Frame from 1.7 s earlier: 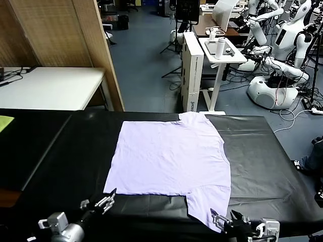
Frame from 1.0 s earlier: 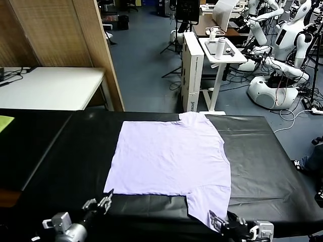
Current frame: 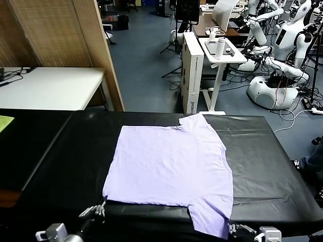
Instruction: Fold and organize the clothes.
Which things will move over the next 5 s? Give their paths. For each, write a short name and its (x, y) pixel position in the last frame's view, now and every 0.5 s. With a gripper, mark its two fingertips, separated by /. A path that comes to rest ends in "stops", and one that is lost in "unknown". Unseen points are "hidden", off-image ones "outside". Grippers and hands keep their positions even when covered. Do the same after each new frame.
lavender t-shirt: (175, 170) (174, 164) (174, 158) (174, 153) (174, 151) (174, 151) (174, 151) (174, 151) (173, 153) (171, 157) (170, 162)
robot's left gripper: (110, 192)/(112, 192) (116, 176)/(118, 176) (118, 164)/(119, 164) (121, 158)/(123, 157) (120, 156)/(121, 156) (119, 156)/(121, 156) (111, 157)/(127, 156) (109, 166)/(127, 164) (111, 169)/(125, 168) (114, 171)/(116, 171) (104, 182)/(107, 182)
robot's right gripper: (227, 198)/(225, 198) (229, 173)/(227, 173) (226, 163)/(224, 163) (222, 156)/(220, 156) (218, 153)/(216, 153) (219, 152)/(217, 152) (232, 157)/(213, 158) (236, 169)/(217, 171) (229, 174)/(219, 175) (230, 181)/(228, 181) (231, 190)/(229, 190)

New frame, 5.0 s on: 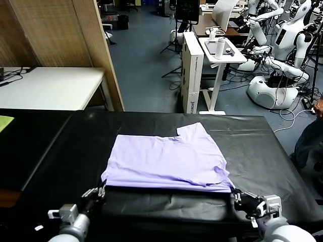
lavender t-shirt: (170, 162) (164, 169) stops
robot's left gripper: (104, 182)/(107, 182) (90, 191)/(104, 189) (85, 180)/(107, 178) (102, 149)/(120, 146) (106, 136)/(122, 134) (104, 136)/(120, 135) (108, 139)/(117, 138) (110, 140)/(115, 140) (112, 139)/(114, 139) (109, 137)/(112, 136) (107, 139)/(110, 139)
robot's right gripper: (231, 190)/(229, 190) (236, 193)/(214, 196) (236, 163)/(215, 166) (225, 139)/(208, 141) (217, 132)/(200, 134) (212, 131)/(196, 133) (209, 133)/(196, 134) (203, 135)/(199, 135) (202, 129)/(201, 129) (205, 128)/(203, 128) (210, 135)/(208, 135)

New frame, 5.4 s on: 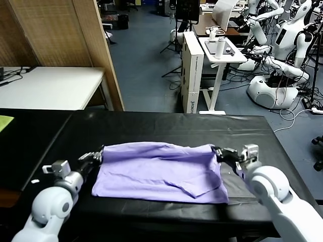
lavender t-shirt: (160, 173) (160, 179) stops
robot's left gripper: (102, 147)/(105, 147) (97, 160)/(100, 160) (94, 173)/(98, 172) (78, 175)/(98, 171) (89, 162)/(108, 159) (97, 163)/(114, 161) (105, 161)/(107, 161) (94, 162)/(108, 160) (87, 172)/(103, 168) (92, 175)/(106, 172) (101, 177)/(115, 175)
robot's right gripper: (215, 149)/(213, 149) (215, 163)/(213, 163) (214, 171)/(213, 172) (226, 161)/(207, 164) (228, 155)/(210, 155) (219, 159)/(210, 159) (216, 158)/(214, 158) (227, 149)/(210, 148) (236, 150)/(218, 150) (237, 153)/(218, 152) (237, 154)/(218, 153)

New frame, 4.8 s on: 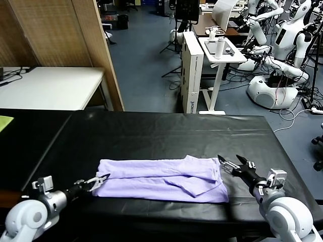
lavender t-shirt: (161, 179) (161, 179) (162, 179) (134, 177) (132, 176) (138, 176) (143, 176) (145, 177) (145, 177) (148, 177) (148, 177)
robot's left gripper: (97, 176)/(112, 174) (102, 179)/(116, 176) (109, 179)/(112, 178) (86, 171)/(88, 172) (81, 162)/(83, 163) (138, 166)/(140, 167) (157, 167)/(159, 168) (163, 169)/(165, 170) (160, 169)/(168, 170) (138, 163)/(156, 164) (128, 163)/(147, 164)
robot's right gripper: (237, 154)/(218, 153) (237, 154)/(218, 153) (236, 154)/(218, 154) (236, 156)/(217, 155) (234, 158)/(216, 157) (235, 164)/(217, 162) (235, 165)/(216, 163) (234, 166)/(215, 164) (228, 163)/(210, 162) (199, 158)/(181, 163) (191, 163)/(174, 169)

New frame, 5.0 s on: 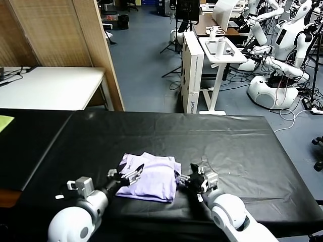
lavender t-shirt: (148, 177) (148, 177) (147, 177) (136, 175) (126, 172) (97, 167) (83, 161) (109, 163) (124, 168) (126, 170) (134, 170)
robot's left gripper: (128, 163)/(147, 164) (121, 159)/(137, 158) (111, 167)/(125, 162) (116, 168)/(126, 164) (120, 164)/(122, 164) (78, 155)/(80, 154) (54, 142)/(57, 142) (126, 149)/(128, 149) (142, 153)/(156, 151) (132, 151)/(150, 149) (128, 151)/(146, 149)
robot's right gripper: (191, 163)/(174, 169) (193, 150)/(176, 155) (210, 142)/(191, 145) (213, 143)/(194, 146) (214, 144)/(196, 146) (214, 145)/(195, 147) (209, 147)/(190, 150) (208, 151)/(189, 153) (195, 158)/(178, 160) (167, 167)/(150, 170) (157, 170)/(156, 170)

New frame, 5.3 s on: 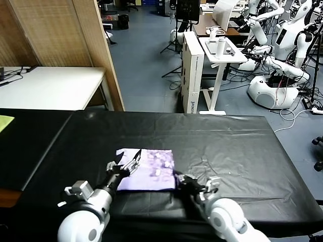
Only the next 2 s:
lavender t-shirt: (145, 170) (160, 170) stops
robot's left gripper: (125, 152)/(143, 150) (121, 153)/(139, 151) (112, 154)/(132, 153) (103, 164)/(123, 164) (98, 179)/(119, 180)
robot's right gripper: (167, 169)/(165, 169) (195, 162)/(190, 162) (215, 153)/(197, 155) (234, 159)/(213, 161) (237, 175)/(213, 177)

